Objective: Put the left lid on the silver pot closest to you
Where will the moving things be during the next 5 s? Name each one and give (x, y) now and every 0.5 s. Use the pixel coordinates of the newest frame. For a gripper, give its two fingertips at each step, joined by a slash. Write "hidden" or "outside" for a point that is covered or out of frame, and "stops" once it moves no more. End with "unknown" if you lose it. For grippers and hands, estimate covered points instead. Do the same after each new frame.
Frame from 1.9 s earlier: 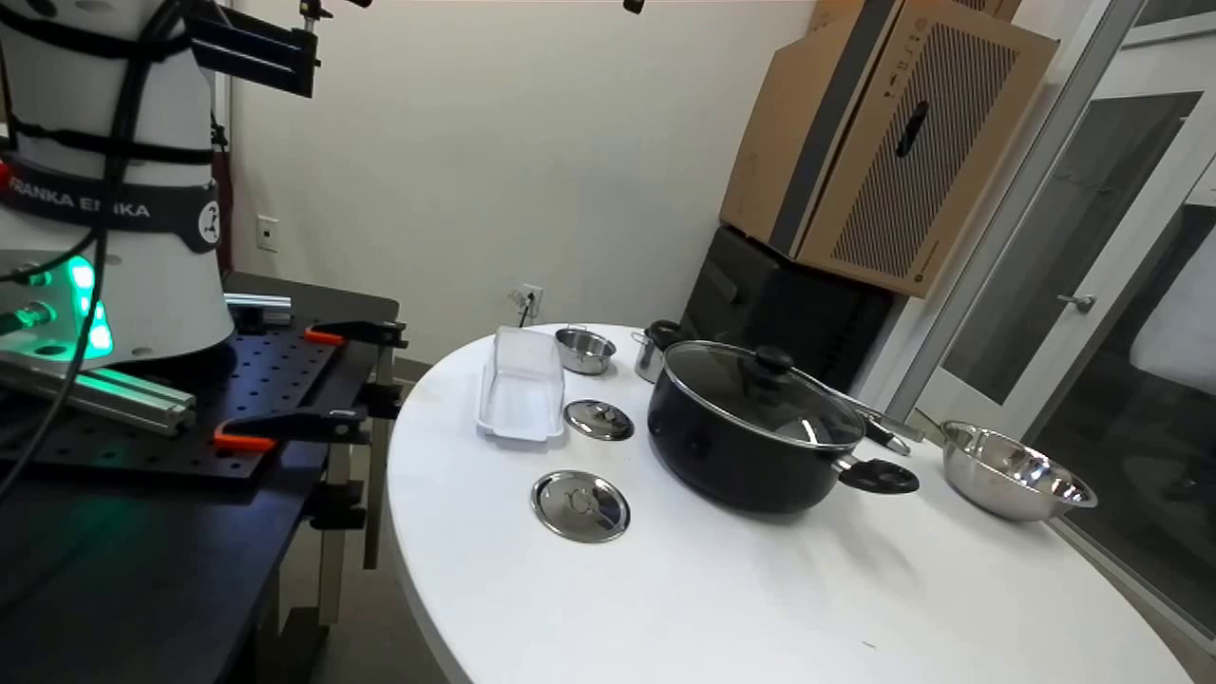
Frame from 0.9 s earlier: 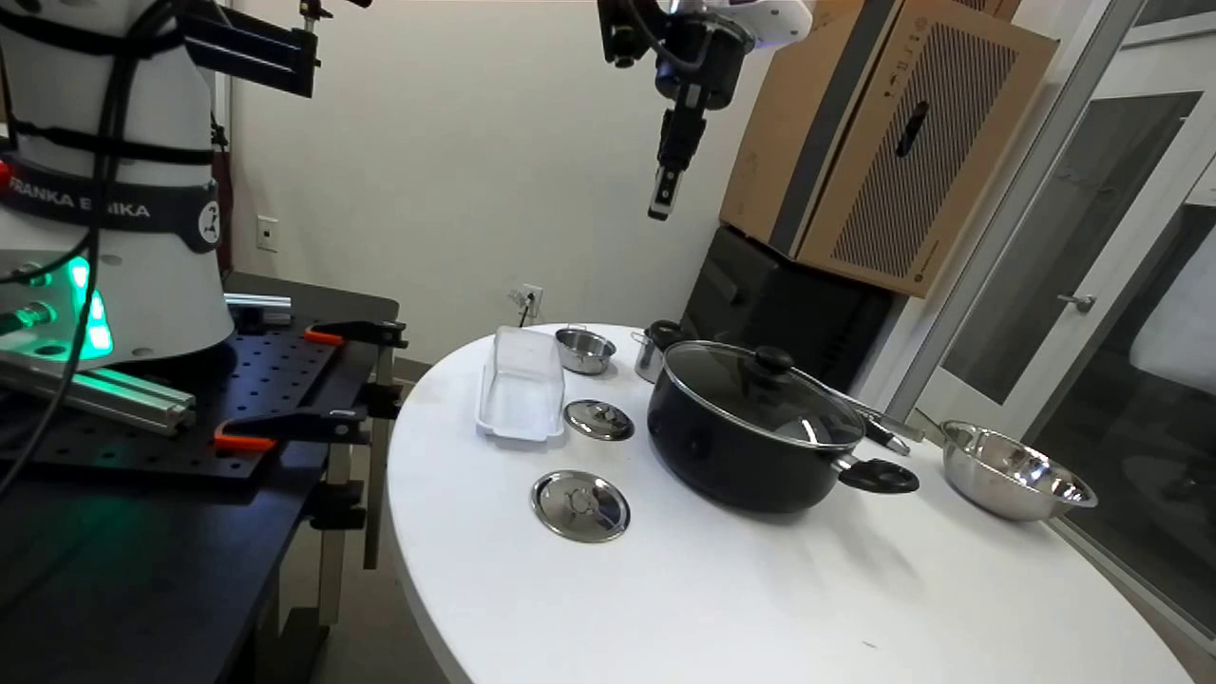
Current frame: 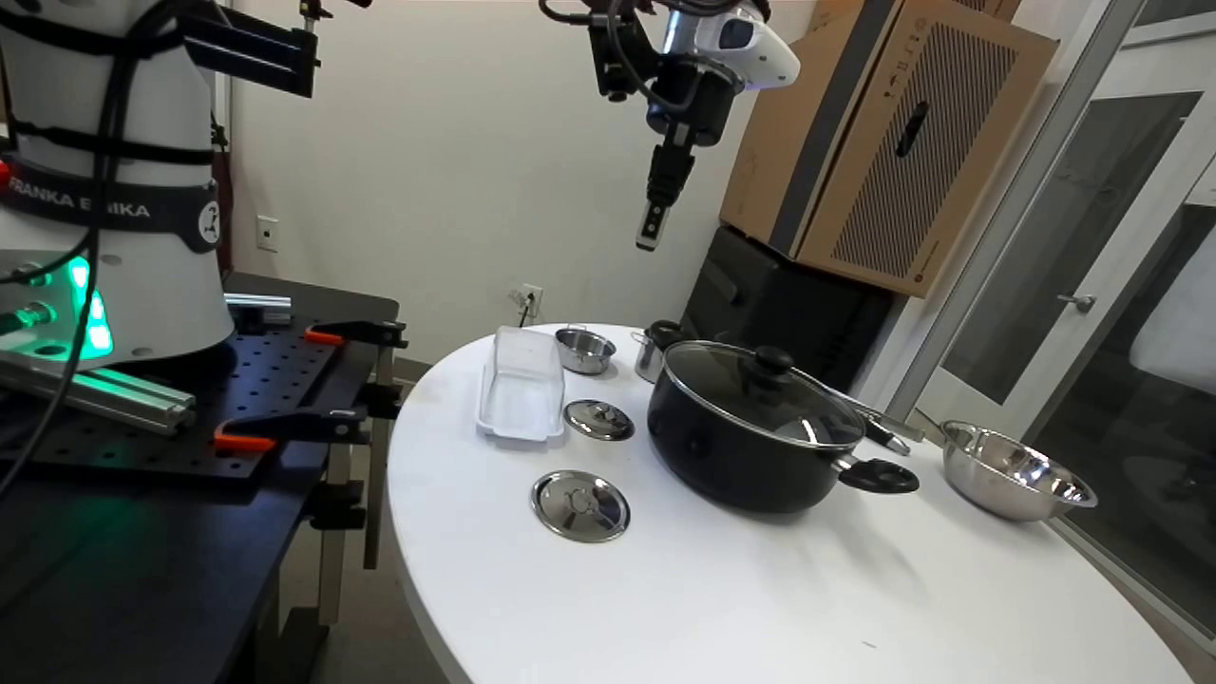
gripper: (650, 247)/(647, 252) (636, 320)/(627, 315) (625, 376)/(615, 365) (617, 398)/(611, 385) (619, 403)/(614, 390) (616, 406)/(616, 390) (605, 412)/(608, 395) (604, 413)/(607, 396) (600, 419)/(603, 401) (602, 419)/(604, 403) (607, 421)/(609, 408)

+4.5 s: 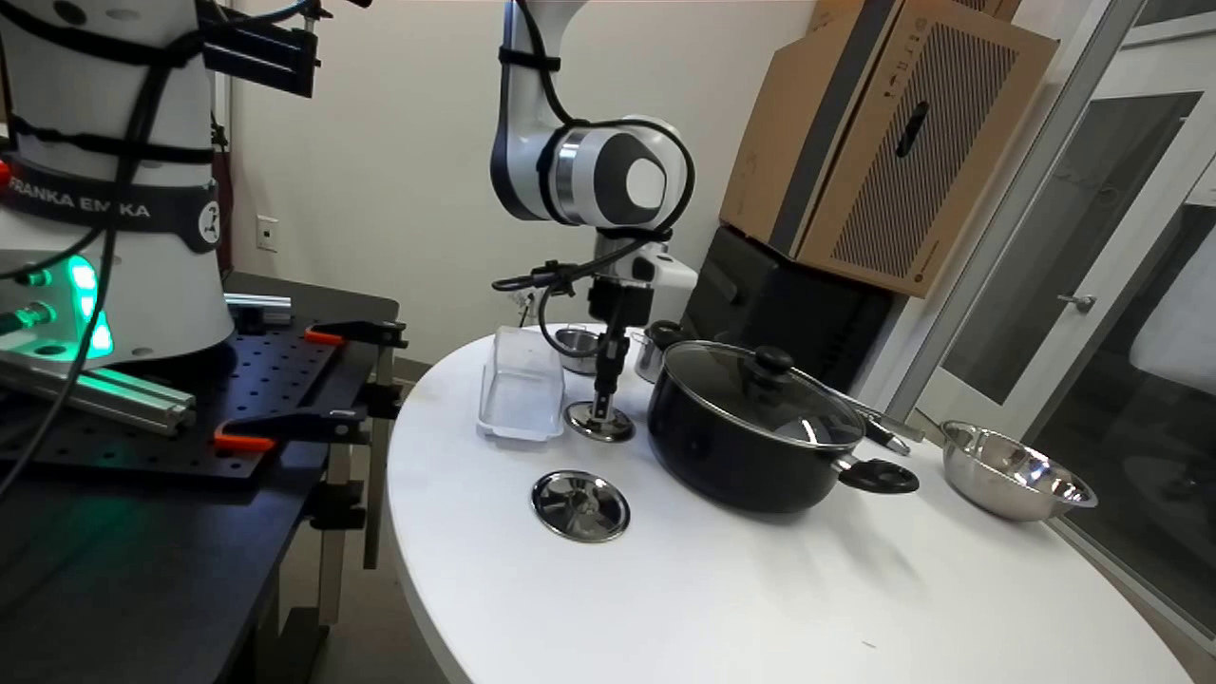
small silver lid: (600, 422) (602, 427) (602, 426) (599, 417) (601, 377) (607, 344) (600, 334) (594, 325) (590, 330) (586, 339) (588, 341)
gripper: (601, 419)/(604, 402) (607, 420)/(609, 408) (611, 423)/(612, 418) (605, 415)/(605, 410) (607, 372)/(608, 367) (614, 344)/(613, 339) (606, 325)/(605, 321) (600, 319)/(599, 315) (593, 325)/(591, 321) (593, 334)/(591, 331) (597, 338)/(595, 335)

